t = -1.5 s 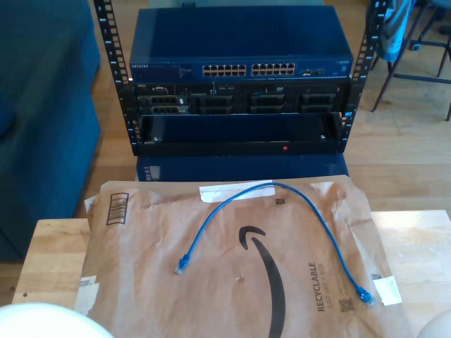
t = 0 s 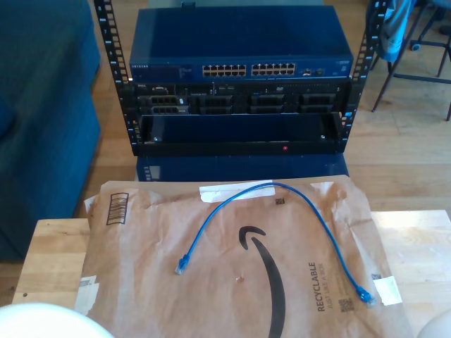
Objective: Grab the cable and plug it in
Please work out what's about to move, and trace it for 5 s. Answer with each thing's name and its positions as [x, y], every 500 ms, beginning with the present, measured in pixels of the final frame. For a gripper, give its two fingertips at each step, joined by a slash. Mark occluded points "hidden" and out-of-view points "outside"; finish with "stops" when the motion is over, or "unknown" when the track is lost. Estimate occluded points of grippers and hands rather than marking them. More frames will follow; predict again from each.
robot's right gripper: outside outside outside outside outside outside outside outside [391, 166]/[438, 210] [294, 131]/[343, 166] [212, 130]/[265, 150]

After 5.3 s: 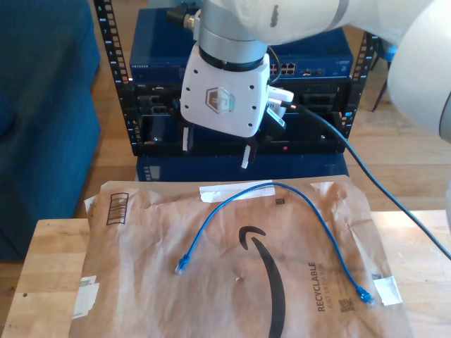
blue ethernet cable: [280, 231] [280, 231] [280, 231] [280, 231] [280, 231] [280, 231] [280, 231] [281, 232] [283, 233] [286, 239] [318, 247]
robot's right gripper: [191, 145]/[244, 160] [180, 172]/[223, 195] [173, 206]/[210, 228] [176, 223]/[213, 247] [178, 234]/[220, 250] [174, 239]/[211, 258] [178, 239]/[212, 255] [184, 247]/[210, 259] [191, 250]/[203, 256] [197, 256]/[201, 257] [230, 236]/[233, 238]

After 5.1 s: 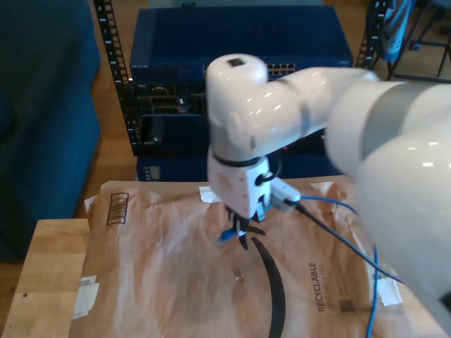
blue ethernet cable: [326, 248] [398, 248] [408, 227] [402, 212] [385, 203] [374, 193] [365, 188] [361, 190] stops
robot's left gripper: outside [7, 312]/[33, 262] [45, 261]/[66, 216] [124, 205]/[138, 161] [189, 152]/[196, 107] [226, 139]/[234, 94] [262, 106]/[268, 61] [265, 99]/[270, 54] [268, 88]/[269, 49] [262, 81]/[262, 62] [266, 75]/[265, 58]
robot's right gripper: [242, 225]/[245, 228] [332, 203]/[334, 207] [361, 177]/[363, 181] [337, 154]/[338, 158] [317, 113]/[317, 117] [313, 83]/[313, 86] [299, 92]/[299, 96] [298, 92]/[298, 95] [299, 91]/[298, 94] [299, 89]/[299, 92] [295, 91]/[294, 94]

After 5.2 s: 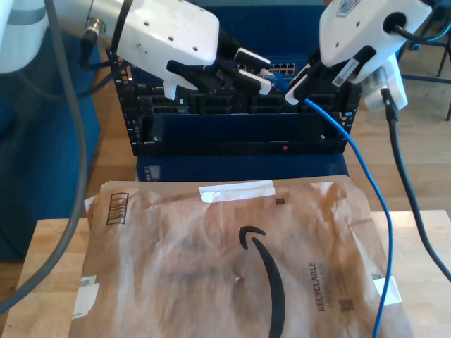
blue ethernet cable: [358, 190] [358, 190] [358, 190] [357, 190] [352, 190] [344, 191] [338, 185] [313, 172] [303, 168] [300, 162] [293, 161]
robot's left gripper: [261, 80]/[260, 64] [262, 83]/[263, 67] [261, 79]/[261, 64] [262, 79]/[263, 66] [263, 77]/[264, 70] [263, 76]/[264, 71] [253, 76]/[253, 72] [216, 45]/[217, 43] [196, 30]/[198, 30] [178, 15]/[182, 14] [169, 17]/[173, 16]
robot's right gripper: [295, 91]/[294, 95] [294, 92]/[294, 95] [294, 92]/[294, 95] [294, 91]/[294, 95] [293, 90]/[293, 94] [295, 85]/[295, 96] [308, 27]/[310, 76] outside/[323, 35] outside/[245, 49] outside/[240, 28] outside/[208, 48]

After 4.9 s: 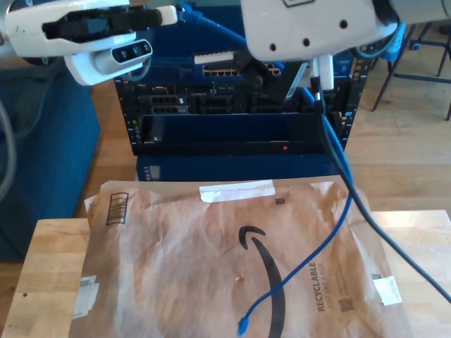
blue ethernet cable: [292, 162] [295, 159] [297, 159] [283, 162] [276, 161] [300, 156] [321, 151] [338, 174] [399, 220] [419, 229] [424, 238]
robot's left gripper: [170, 16]/[174, 15] [163, 8]/[169, 8] [171, 1]/[176, 1] [168, 0]/[174, 1] [168, 1]/[175, 2] outside outside [133, 31]/[159, 40] [69, 118]/[73, 108] outside outside
robot's right gripper: outside/[206, 55] outside/[213, 38] outside/[211, 31] outside/[205, 35] outside/[199, 22] outside/[195, 12] outside [207, 27]/[207, 38] [300, 104]/[300, 110] [315, 137]/[315, 142] [318, 159]/[319, 164]

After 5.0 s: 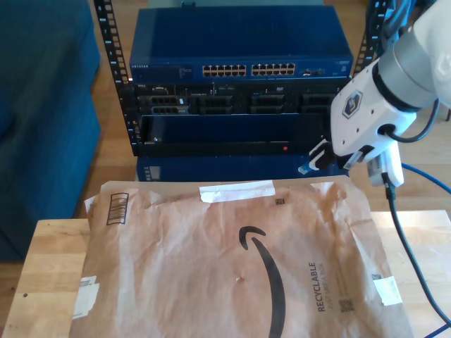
blue ethernet cable: [424, 238] [428, 248] [428, 247] [426, 245] [423, 241] [424, 237] [422, 233] [418, 227] [411, 225] [397, 240] [372, 242]
robot's right gripper: [318, 159]/[319, 164] [320, 178]/[320, 183] [320, 177]/[320, 182] [319, 175]/[320, 180] [320, 172]/[320, 176] [331, 150]/[330, 155] [345, 135]/[343, 140] [338, 134]/[337, 140] [347, 109]/[346, 115] [329, 146]/[329, 152] [305, 144]/[304, 150]

